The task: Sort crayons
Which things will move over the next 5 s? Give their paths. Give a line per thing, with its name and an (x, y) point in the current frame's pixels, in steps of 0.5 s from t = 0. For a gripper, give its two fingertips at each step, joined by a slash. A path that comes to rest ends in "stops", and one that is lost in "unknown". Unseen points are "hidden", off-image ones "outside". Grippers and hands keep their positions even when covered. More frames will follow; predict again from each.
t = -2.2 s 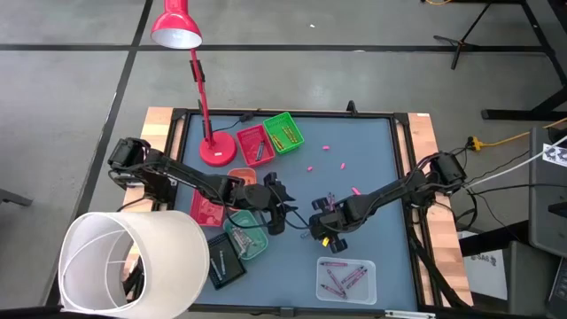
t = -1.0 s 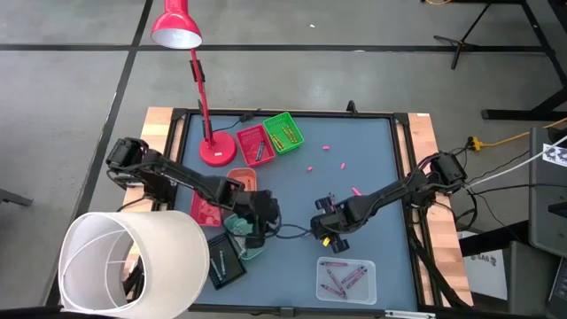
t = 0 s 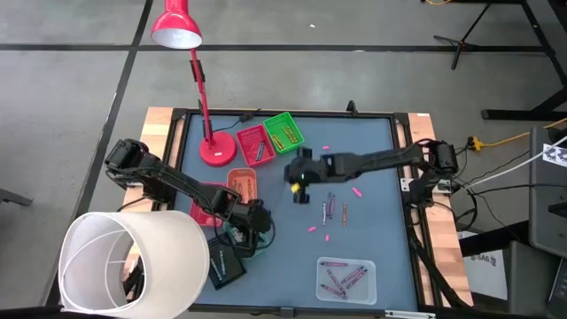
robot's left gripper: (265, 235)/(264, 242) (266, 235)/(265, 242) (268, 233)/(267, 239) (268, 233)/(267, 239) (278, 227)/(277, 233) (281, 225)/(281, 231) (282, 225)/(282, 231) (282, 224)/(282, 231) (282, 224)/(282, 231) (283, 219)/(283, 226) (289, 213)/(289, 220)
robot's right gripper: (289, 178)/(289, 177) (267, 153)/(267, 153) (264, 151)/(265, 146) (274, 152)/(275, 146) (318, 176)/(319, 169) (346, 205)/(345, 198) (345, 216)/(341, 210) (347, 217)/(342, 213) (348, 218)/(343, 213) (349, 219)/(345, 215) (348, 218)/(347, 217)

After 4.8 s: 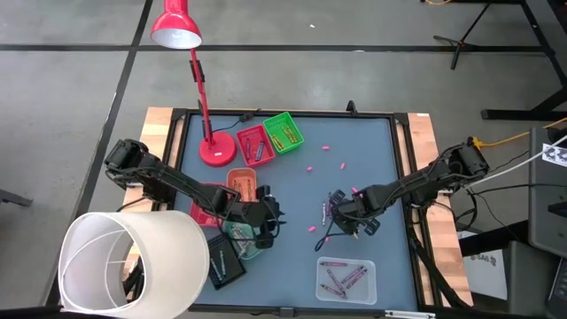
orange crayon: hidden hidden hidden (306, 218) (292, 214) (291, 211) (291, 211) (291, 211) (291, 211) hidden hidden
robot's left gripper: (286, 216)/(286, 222) (290, 210)/(291, 217) (292, 205)/(292, 212) (291, 211)/(291, 217) (293, 213)/(293, 220) (295, 209)/(295, 216) (297, 208)/(298, 215) (298, 210)/(298, 214) (298, 211)/(298, 212) (278, 207)/(278, 208) (238, 197)/(238, 198)
robot's right gripper: (348, 218)/(347, 217) (345, 219)/(343, 217) (324, 222)/(323, 220) (308, 217)/(307, 215) (295, 212)/(295, 210) (295, 212)/(295, 209) (295, 212)/(295, 209) (294, 212)/(294, 209) (295, 213)/(294, 209) (299, 216)/(298, 206) (301, 216)/(300, 206)

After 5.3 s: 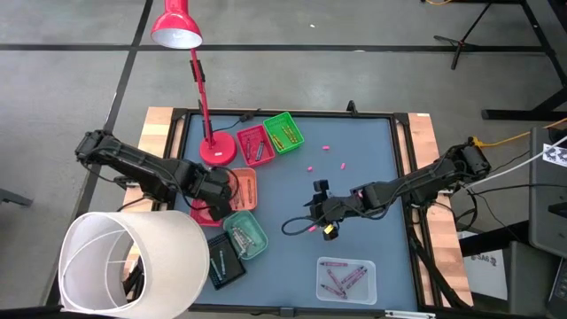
white crayon: hidden hidden hidden hidden hidden hidden hidden hidden (285, 216) (273, 216) (262, 213)
purple crayon: (329, 204) hidden (329, 204) (330, 204) (334, 205) (343, 207) (349, 210) (356, 213) stops
robot's left gripper: (218, 194)/(219, 194) (213, 194)/(214, 195) (220, 194)/(223, 199) (222, 194)/(226, 199) (235, 197)/(238, 201) (256, 197)/(258, 202) (261, 196)/(263, 202) (261, 196)/(263, 202) (261, 196)/(262, 203) (261, 200)/(260, 207) (267, 200)/(266, 208)
robot's right gripper: (305, 216)/(304, 206) (322, 216)/(318, 207) (326, 222)/(319, 215) (327, 221)/(320, 215) (326, 220)/(322, 217) (326, 220)/(323, 218) (325, 219)/(324, 218) (323, 219)/(322, 218) (300, 214)/(299, 213) (272, 216)/(271, 214) (263, 214)/(263, 212)

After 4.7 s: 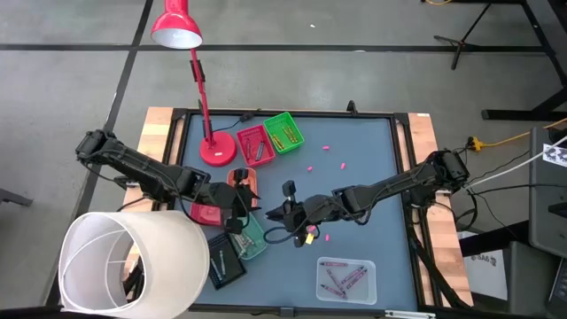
robot's left gripper: (262, 200)/(262, 207) (268, 201)/(267, 208) (270, 203)/(269, 209) (269, 208)/(269, 209) (269, 208)/(269, 209) (263, 209)/(263, 210) (243, 227)/(243, 228) (244, 233)/(244, 234) (246, 228)/(246, 229) (246, 223)/(246, 229) (257, 224)/(257, 231)
robot's right gripper: (267, 216)/(267, 214) (261, 212)/(261, 210) (260, 211)/(260, 209) (260, 208)/(260, 206) (261, 211)/(260, 204) (274, 217)/(272, 207) (293, 225)/(289, 217) (302, 225)/(300, 216) (315, 222)/(312, 213) (341, 212)/(340, 204) (362, 204)/(366, 198)

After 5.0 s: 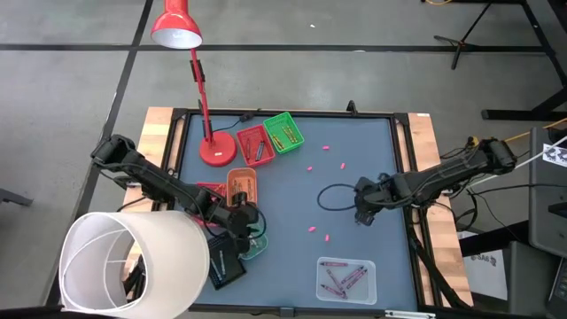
purple crayon: (356, 214) hidden hidden hidden (335, 228) (330, 234) stops
robot's left gripper: (257, 224)/(257, 231) (259, 225)/(259, 231) (259, 225)/(259, 231) (260, 225)/(260, 231) (260, 225)/(260, 231) (260, 225)/(260, 231) (261, 221)/(262, 227) (271, 208)/(272, 214) (246, 175)/(246, 182) (223, 173)/(223, 179) (212, 168)/(212, 174)
robot's right gripper: (362, 204)/(366, 198) (359, 207)/(365, 202) (359, 208)/(365, 203) (358, 208)/(364, 204) (360, 209)/(367, 205) (365, 210)/(370, 207) (367, 209)/(368, 208) (363, 210)/(364, 210) (350, 212)/(350, 212) (327, 224)/(327, 223) (325, 251)/(325, 250)

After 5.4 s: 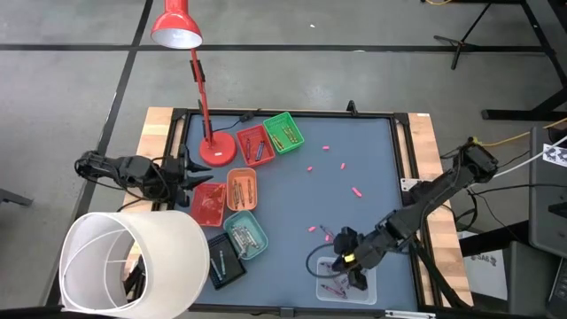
robot's left gripper: (213, 171)/(213, 177) (223, 179)/(223, 185) (223, 168)/(224, 174) (224, 174)/(225, 180) (225, 174)/(225, 180) (227, 176)/(227, 182) (228, 177)/(228, 183) (228, 177)/(228, 183) (228, 177)/(228, 183) (228, 177)/(228, 183) (224, 174)/(224, 180)
robot's right gripper: (332, 268)/(332, 267) (333, 269)/(333, 268) (335, 269)/(335, 264) (324, 260)/(325, 254) (321, 227)/(323, 222) (324, 232)/(326, 227) stops

